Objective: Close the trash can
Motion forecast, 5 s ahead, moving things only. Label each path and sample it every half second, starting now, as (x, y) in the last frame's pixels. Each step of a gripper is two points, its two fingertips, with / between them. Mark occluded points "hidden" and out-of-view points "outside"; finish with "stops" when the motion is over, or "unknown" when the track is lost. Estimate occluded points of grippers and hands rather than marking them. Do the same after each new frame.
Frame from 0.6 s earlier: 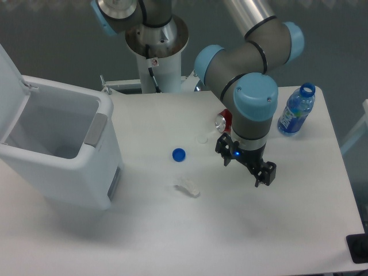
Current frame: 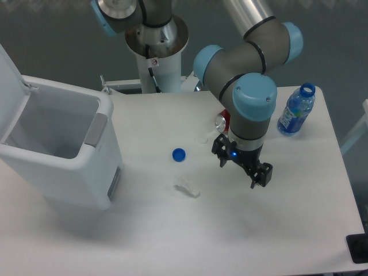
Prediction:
white trash can lid: (6, 94) (6, 94) (6, 94) (6, 94) (6, 94) (6, 94) (6, 94) (6, 94) (6, 94) (7, 92) (15, 95)
gripper: (253, 184)/(224, 164) (229, 172)/(200, 154) (196, 151)/(175, 140) (133, 114)/(133, 114) (73, 71)/(73, 71) outside outside outside outside outside outside

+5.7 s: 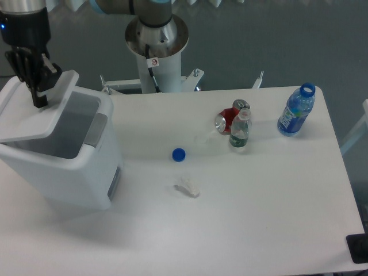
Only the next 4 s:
white trash can lid: (33, 107) (39, 111) (44, 115) (46, 118) stops
gripper: (42, 106)/(42, 106) (58, 114)/(58, 114) (69, 119)/(69, 119) (71, 124)/(71, 124) (73, 125)/(73, 125) (73, 127)/(73, 127) (98, 131)/(81, 122) (206, 153)/(167, 140) (273, 180)/(238, 168)

